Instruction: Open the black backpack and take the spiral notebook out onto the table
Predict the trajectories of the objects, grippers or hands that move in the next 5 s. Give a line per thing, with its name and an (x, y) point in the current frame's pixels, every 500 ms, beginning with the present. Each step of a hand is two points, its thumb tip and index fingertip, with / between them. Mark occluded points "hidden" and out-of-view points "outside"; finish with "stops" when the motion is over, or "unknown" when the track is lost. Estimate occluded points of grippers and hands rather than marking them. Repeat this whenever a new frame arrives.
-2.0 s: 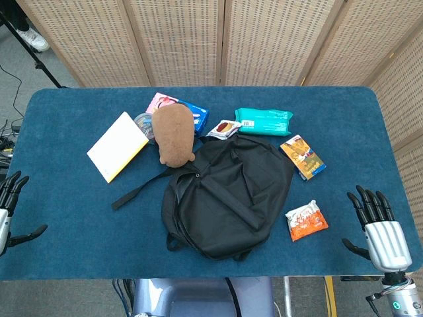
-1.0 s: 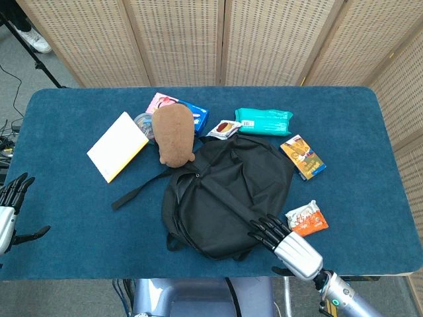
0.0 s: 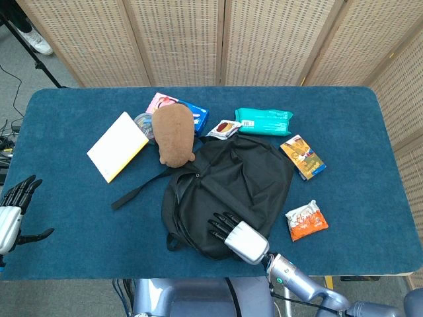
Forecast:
left hand: (54, 229)/(42, 180) (53, 229)/(41, 180) (54, 229)/(43, 180) (58, 230)/(49, 182) (80, 234)/(79, 189) (120, 238)/(133, 210) (153, 246)/(169, 225) (178, 247)/(195, 230) (200, 238)/(210, 229) (211, 236)/(218, 231) (219, 236)/(227, 230)
right hand: (233, 256)/(209, 232) (224, 245)/(212, 230) (222, 239)/(211, 228) (223, 233)/(214, 222) (225, 218)/(216, 207) (232, 208)/(225, 196) (235, 205)/(228, 194) (237, 201)/(230, 191) (242, 197)/(234, 187) (246, 193)/(238, 184) (248, 192)/(240, 182)

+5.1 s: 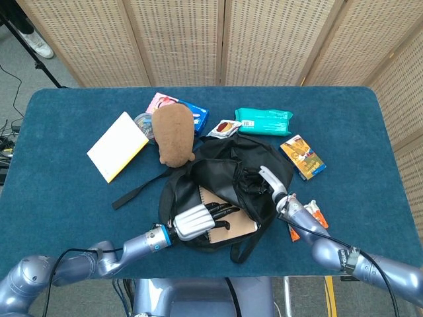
brown spiral notebook: (227, 211) (227, 211) (231, 207) (233, 203) (231, 201) (224, 201) (219, 209) (215, 222) (186, 207) (132, 191) (113, 183)
left hand: (221, 236)/(229, 229) (221, 236)/(229, 230) (225, 233)/(233, 227) (227, 230)/(235, 224) (223, 221)/(229, 221) (214, 217)/(220, 217) (208, 215)/(214, 216) (194, 207)/(200, 200) (163, 188)/(165, 177) (109, 169)/(114, 162) (85, 164)/(82, 145)
right hand: (248, 192)/(241, 182) (251, 189)/(243, 180) (252, 189)/(244, 180) (254, 187)/(247, 178) (258, 184)/(251, 175) (261, 182)/(254, 174) (260, 184)/(252, 176) (256, 188)/(248, 179) (254, 190)/(247, 180) (253, 195)/(245, 186) (253, 204)/(246, 193)

